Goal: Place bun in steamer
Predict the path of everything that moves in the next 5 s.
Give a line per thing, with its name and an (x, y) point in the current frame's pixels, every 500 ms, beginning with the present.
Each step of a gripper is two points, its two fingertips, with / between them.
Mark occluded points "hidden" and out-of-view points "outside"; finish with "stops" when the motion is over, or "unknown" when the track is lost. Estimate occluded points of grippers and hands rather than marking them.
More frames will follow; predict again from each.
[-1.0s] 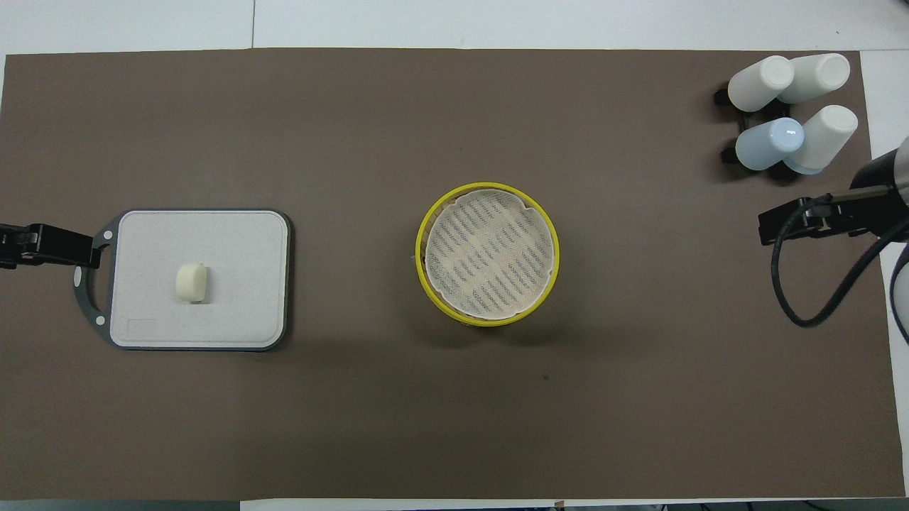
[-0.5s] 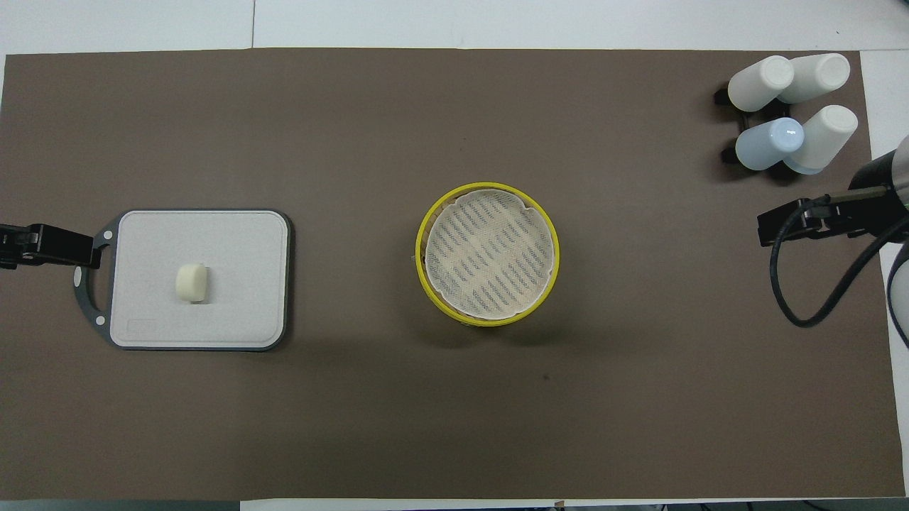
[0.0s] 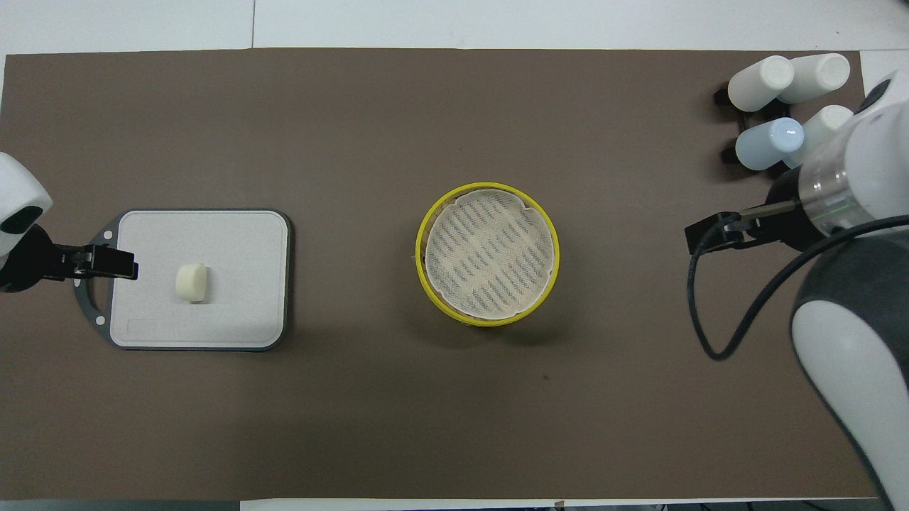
small white bun: (192, 282) (192, 282) (192, 282) (192, 282) (202, 269) (246, 218) (268, 206) hidden hidden (474, 246) (474, 246)
yellow-rimmed woven steamer lid: (487, 254) (487, 254) (487, 254) (487, 254) (496, 249) (536, 225) (607, 203) (769, 191) (768, 195) (753, 197) hidden
robot's left gripper: (134, 272)/(67, 274) (194, 292)/(140, 293) (217, 287)/(166, 286) (206, 286)/(184, 286) (191, 267)/(178, 268) (244, 203)/(229, 208) (336, 194)/(322, 201) (480, 246)/(467, 250) (488, 243)/(460, 252) (412, 222)/(357, 246) (193, 223)/(124, 237)
robot's right gripper: (765, 232)/(685, 244) (480, 234)/(414, 237) (448, 238)/(392, 240) (435, 244)/(405, 245) (430, 246)/(414, 247) (441, 241)/(436, 241) (604, 208)/(599, 210) (699, 216)/(694, 218) (695, 221)/(689, 223) (686, 220)/(680, 222) (480, 227)/(475, 227)

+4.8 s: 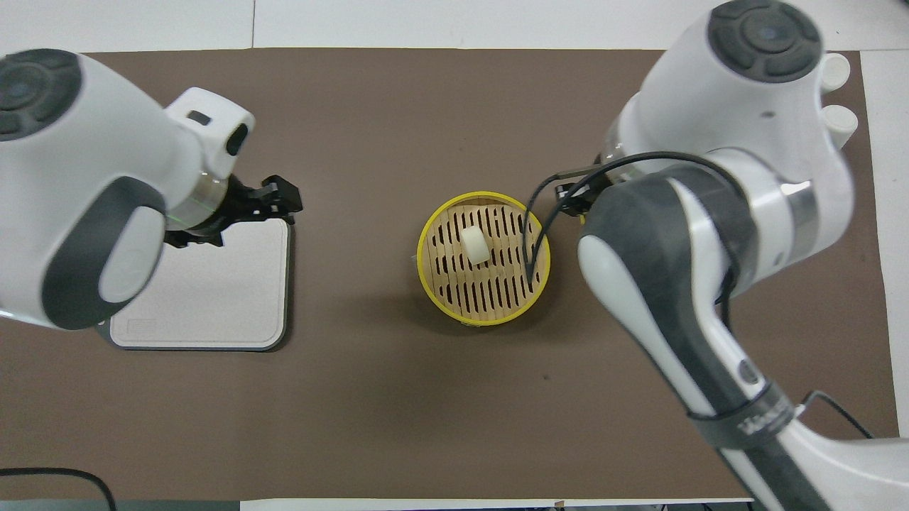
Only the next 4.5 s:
yellow-rimmed woven steamer lid: hidden (510, 237) (498, 245) (486, 253) stops
robot's left gripper: (287, 215)/(223, 236) (137, 237)/(67, 244) (110, 262)/(34, 262) (100, 264)/(22, 263) (100, 259)/(22, 258) stops
robot's right gripper: (593, 210)/(587, 211) (421, 244)/(416, 245) (424, 246)/(419, 246) (418, 252)/(414, 252) (419, 252)/(409, 252) (428, 247)/(394, 247) (542, 219)/(477, 219) (797, 223)/(712, 224) (880, 238)/(791, 235) (906, 227)/(818, 223)

